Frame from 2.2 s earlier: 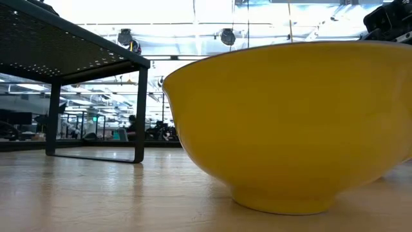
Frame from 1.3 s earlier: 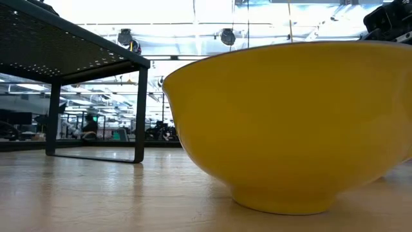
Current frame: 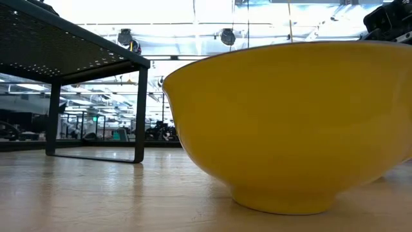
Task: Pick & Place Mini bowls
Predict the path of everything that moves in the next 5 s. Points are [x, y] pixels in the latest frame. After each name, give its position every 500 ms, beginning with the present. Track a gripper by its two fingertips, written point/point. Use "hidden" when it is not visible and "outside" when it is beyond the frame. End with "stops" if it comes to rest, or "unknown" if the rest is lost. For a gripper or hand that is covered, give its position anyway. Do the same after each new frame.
right gripper: [351, 52]/[341, 59] [351, 52]/[341, 59] [342, 39]/[337, 45] [332, 24]/[331, 28] [326, 18]/[326, 22] [330, 48]/[328, 51] [340, 99]/[333, 100] [327, 127]/[319, 127] [316, 126]/[312, 127] [307, 93]/[305, 95] [290, 43]/[290, 46]

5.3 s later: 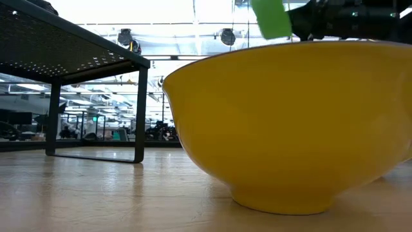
green mini bowl: [271, 12] [239, 37] [224, 24] [220, 19] [221, 17] [211, 7] [186, 0] hidden hidden hidden hidden
left gripper: [75, 36]/[79, 50] [96, 16]/[102, 31] [100, 4]/[106, 20] [176, 0]/[180, 3] [207, 0]/[206, 3] [206, 0]/[202, 12] outside outside outside outside outside
right gripper: [279, 13]/[281, 17] [251, 27]/[252, 30] [237, 12]/[238, 15] [232, 3]/[234, 6] [236, 3]/[237, 5] [236, 0]/[237, 0] stops

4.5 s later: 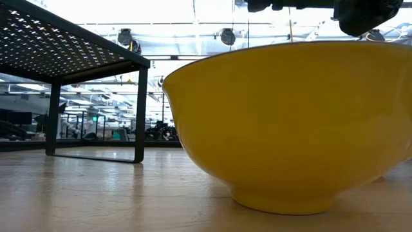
right gripper: [237, 0]/[239, 0] [237, 0]/[239, 0] [232, 0]/[235, 0] outside outside outside outside outside [293, 81]/[286, 84] [332, 113]/[321, 115] [286, 84]/[279, 87]

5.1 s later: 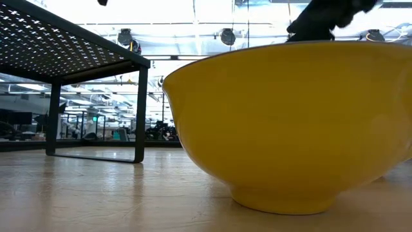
left gripper: outside outside [138, 0]/[142, 10] [132, 0]/[136, 1] [125, 0]/[129, 0] outside outside outside outside outside outside
right gripper: [280, 81]/[274, 84] [334, 105]/[316, 107] [358, 126]/[336, 127] [372, 145]/[350, 145] [377, 154]/[355, 154] [376, 158]/[358, 158] [375, 160]/[362, 160] [373, 161]/[365, 161] stops

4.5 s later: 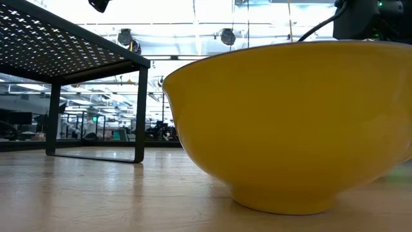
green mini bowl: hidden hidden hidden hidden hidden hidden hidden hidden [250, 51] [240, 29] [251, 33]
right gripper: [371, 161]/[367, 161] [372, 161]/[368, 161] [372, 160]/[368, 160] [370, 153]/[367, 153] [357, 134]/[354, 134] [333, 114]/[330, 115] [303, 86]/[301, 89] [274, 61]/[274, 64] [262, 43]/[263, 46] [255, 23]/[256, 26] [263, 28]/[264, 31]

